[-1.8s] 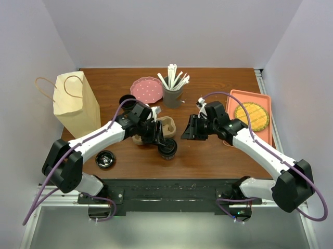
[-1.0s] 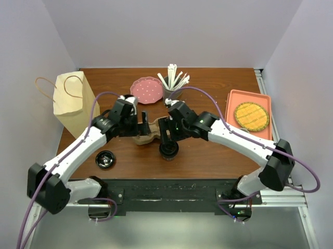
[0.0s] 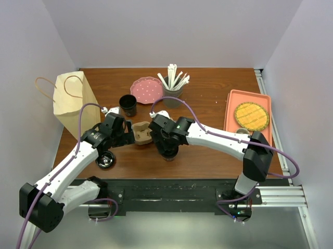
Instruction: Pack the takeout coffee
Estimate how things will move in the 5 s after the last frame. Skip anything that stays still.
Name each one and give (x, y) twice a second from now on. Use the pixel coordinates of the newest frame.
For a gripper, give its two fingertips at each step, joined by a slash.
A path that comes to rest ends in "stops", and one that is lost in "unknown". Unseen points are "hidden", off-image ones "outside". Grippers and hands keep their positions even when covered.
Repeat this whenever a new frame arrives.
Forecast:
black coffee cup with lid: (169, 150) (180, 141) (207, 115) (217, 104) (217, 103) (217, 103) (217, 103) hidden hidden hidden hidden
robot's left gripper: (114, 142)/(132, 139) (114, 142)/(132, 139) (115, 141)/(133, 138) (117, 136)/(135, 134) (115, 116)/(134, 114) (89, 98)/(111, 94) (75, 86)/(94, 81) (53, 97)/(71, 87) (73, 103)/(86, 97) (77, 96)/(86, 93) (74, 101)/(89, 95)
robot's right gripper: (162, 150)/(175, 143) (168, 146)/(182, 139) (205, 112)/(219, 112) (213, 97)/(226, 99) (211, 91)/(228, 94) (205, 90)/(223, 92) (188, 116)/(205, 116) (185, 118)/(201, 117) (183, 116)/(199, 115) stops

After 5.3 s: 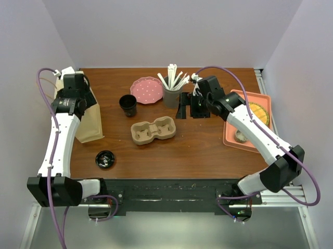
paper bag with handles: (79, 107) (79, 107) (79, 107) (79, 107) (81, 107) (87, 108) (93, 107) (99, 106) (115, 113) (134, 123) (144, 137)
robot's left gripper: (76, 106)/(88, 101) (80, 89)/(80, 89) (78, 95)/(84, 92) (56, 84)/(72, 76) (79, 74)/(80, 74) (80, 67)/(80, 67) (85, 66)/(85, 66) (87, 64)/(87, 64) (98, 65)/(98, 65) (119, 85)/(119, 85) (131, 104)/(131, 104)
robot's right gripper: (177, 117)/(193, 116) (177, 114)/(193, 113) (174, 107)/(190, 106) (174, 111)/(189, 110) (173, 110)/(189, 109) (168, 107)/(183, 106) (130, 99)/(146, 97) (102, 104)/(119, 101) (148, 99)/(167, 96) (166, 104)/(186, 100) (172, 94)/(192, 93)

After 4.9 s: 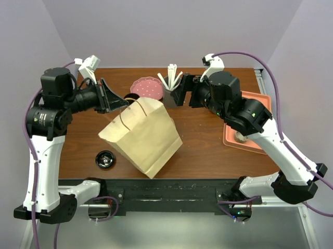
paper bag with handles: (142, 135) (158, 147) (162, 151) (163, 151) (164, 151) (179, 155) (185, 152) (188, 148) (186, 145) (183, 142) (182, 141)
cardboard cup carrier: hidden (153, 130) (153, 130) (153, 130) (153, 130) (153, 130) (153, 130) (153, 130) (153, 130) (153, 130) (146, 127)
cardboard cup carrier: hidden (153, 131) (153, 131) (153, 131) (153, 131) (153, 131) (153, 131) (153, 131) (153, 131) (153, 131) (146, 129)
robot's left gripper: (128, 102)/(128, 102) (165, 120)/(165, 120) (178, 129)/(178, 129) (178, 129)/(178, 129) (177, 128)/(180, 130) (163, 95)/(176, 98) (129, 119)/(141, 116) (131, 124)/(142, 119) (128, 129)/(137, 126) (130, 133)/(138, 131) (130, 134)/(134, 132)
robot's right gripper: (172, 93)/(191, 92) (177, 99)/(196, 98) (183, 126)/(198, 121) (182, 130)/(194, 121) (187, 130)/(187, 130) (202, 136)/(202, 136) (210, 132)/(210, 132) (209, 128)/(209, 128) (206, 127)/(207, 127) stops

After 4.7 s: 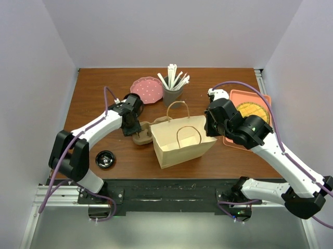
paper bag with handles: (182, 141) (182, 141) (178, 141) (174, 140) stops
cardboard cup carrier: (153, 130) (140, 125) (129, 125) (128, 125) (127, 125) (127, 125) stops
cardboard cup carrier: (153, 131) (140, 126) (129, 126) (128, 126) stops
robot's left gripper: (131, 134)/(137, 132) (121, 133)/(124, 131) (102, 135)/(111, 130) (114, 116)/(125, 110) (124, 120)/(133, 116) (123, 125)/(132, 120) (122, 125)/(131, 121) (124, 126)/(131, 123) stops
robot's right gripper: (206, 127)/(206, 127) (205, 127)/(205, 127) (200, 125)/(200, 125) (198, 127)/(198, 127) (197, 127)/(199, 127) (196, 125)/(203, 124) (196, 118)/(208, 117) (198, 118)/(210, 117) stops

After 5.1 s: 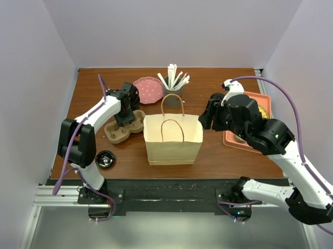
cardboard cup carrier: (125, 126) (124, 123) (124, 116) (129, 98) (140, 89) (152, 95) (167, 104) (165, 107) (162, 112) (161, 117) (161, 120)
robot's left gripper: (123, 126)/(129, 123) (122, 123)/(128, 120) (121, 117)/(127, 115) (126, 95)/(132, 92) (135, 90)/(140, 86) (145, 100)/(148, 96) (161, 107)/(164, 103) (159, 109)/(163, 105) (155, 116)/(159, 112) (154, 120)/(159, 116) (157, 122)/(162, 119)
robot's right gripper: (200, 118)/(212, 117) (200, 118)/(212, 117) (199, 118)/(212, 117) (199, 118)/(212, 117) (199, 118)/(212, 117) (184, 127)/(195, 121) (173, 134)/(180, 122) (176, 128)/(177, 127) (180, 131)/(180, 131) (181, 133)/(181, 132) (180, 137)/(180, 137)

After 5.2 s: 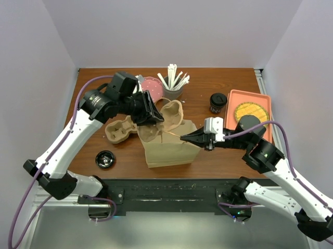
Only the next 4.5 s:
paper bag with handles: (170, 143) (167, 142) (169, 141) (169, 141) (169, 141) (169, 141) (168, 137) stops
cardboard cup carrier: (161, 121) (161, 124) (166, 135) (168, 145) (168, 145) (168, 145) hidden hidden hidden hidden
robot's left gripper: (157, 122)/(163, 119) (156, 125)/(162, 122) (157, 127)/(162, 125) (159, 127)/(161, 126) (156, 112)/(164, 110) (134, 127)/(144, 125) (145, 119)/(145, 119) (140, 114)/(150, 112) (130, 112)/(142, 108) (142, 123)/(150, 122)
robot's right gripper: (180, 137)/(180, 137) (185, 123)/(189, 114) (192, 122)/(198, 120) (193, 123)/(200, 121) (193, 123)/(202, 121) (193, 124)/(197, 122) (193, 121)/(193, 121) (191, 122)/(195, 122) (192, 113)/(201, 112) (193, 109)/(206, 107)

